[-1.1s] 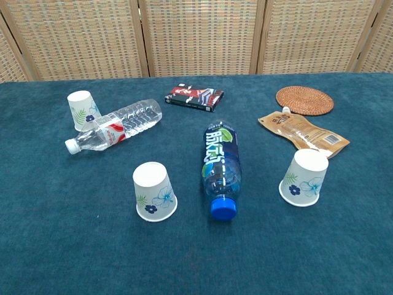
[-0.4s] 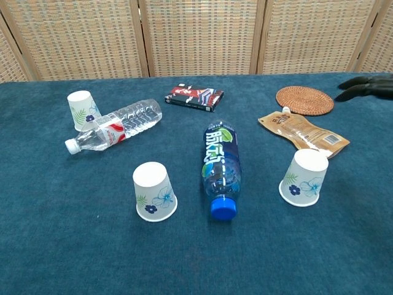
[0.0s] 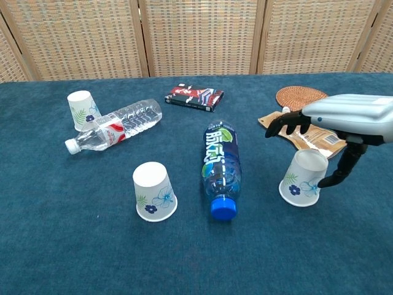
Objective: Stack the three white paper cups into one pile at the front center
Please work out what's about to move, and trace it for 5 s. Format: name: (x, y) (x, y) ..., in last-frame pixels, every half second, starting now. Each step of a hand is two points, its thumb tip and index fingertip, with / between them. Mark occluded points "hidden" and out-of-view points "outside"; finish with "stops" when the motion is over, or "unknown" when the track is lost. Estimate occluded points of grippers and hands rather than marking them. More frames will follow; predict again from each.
white floral paper cup: (303, 178) (302, 176) (275, 144) (190, 136) (153, 152) (152, 175) (153, 184) stops
left robot hand: outside outside outside outside outside outside outside outside outside (51, 98)/(74, 54) (76, 112)/(90, 87)
right robot hand: (319, 185)/(266, 136) (308, 183)/(282, 160) (278, 151)/(259, 132) (189, 143)/(167, 125) (146, 162)/(124, 143) (162, 174)/(110, 136) (207, 143)/(143, 90) (313, 116)/(263, 65) (392, 108)/(353, 58) outside outside

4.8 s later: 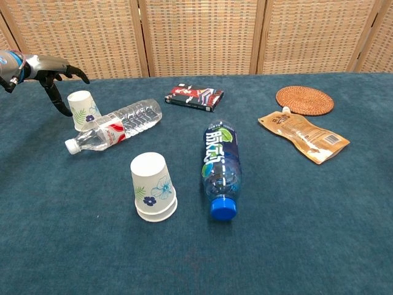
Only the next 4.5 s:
white floral paper cup: (85, 111) (85, 111) (84, 104) (102, 70) (117, 107) (142, 154) (147, 151) (150, 177) stops
left robot hand: (71, 115)/(88, 83) (84, 109)/(91, 94) (80, 101)/(87, 87) (91, 65)/(104, 47) (98, 103)/(129, 80) (127, 155)/(157, 133) (130, 152)/(165, 125) (117, 173)/(182, 128) outside outside

